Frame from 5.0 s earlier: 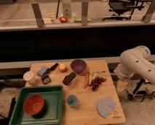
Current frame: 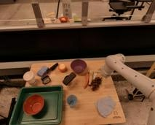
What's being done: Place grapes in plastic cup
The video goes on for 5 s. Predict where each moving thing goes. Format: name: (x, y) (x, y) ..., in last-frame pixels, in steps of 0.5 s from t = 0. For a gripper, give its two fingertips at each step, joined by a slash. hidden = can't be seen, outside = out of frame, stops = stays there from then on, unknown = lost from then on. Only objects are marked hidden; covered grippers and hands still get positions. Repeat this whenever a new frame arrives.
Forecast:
bunch of dark red grapes: (96, 83) (96, 82) (97, 81) (97, 80) (97, 79) (97, 78) (97, 77) stops
robot's right gripper: (103, 83)/(98, 69) (102, 83)/(98, 71) (100, 80)/(99, 75) (100, 76)/(100, 75) (101, 73)/(100, 72) (101, 71)/(101, 69) (102, 72)/(100, 66) (101, 72)/(99, 65) (102, 73)/(99, 63) (100, 71)/(99, 65) (102, 75)/(97, 62)

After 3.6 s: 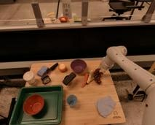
robot's right gripper: (101, 73)/(99, 65) (102, 73)/(99, 63) (100, 72)/(98, 65) (102, 75)/(97, 63) (102, 79)/(96, 66) (101, 78)/(98, 71) (100, 75)/(100, 74) (100, 72)/(99, 71) (99, 70)/(99, 69) (99, 69)/(99, 68) (100, 69)/(97, 66)

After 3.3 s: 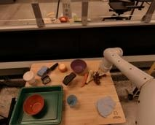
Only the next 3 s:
bunch of dark red grapes: (97, 78) (97, 77) (97, 75) (96, 74) (96, 73) (96, 72) (95, 71)
robot's right gripper: (100, 73)/(99, 73) (100, 71)/(99, 70) (99, 69)/(99, 68) (99, 69)/(98, 67) (99, 69)/(96, 64) (99, 68)/(95, 63) (97, 66)/(96, 64)

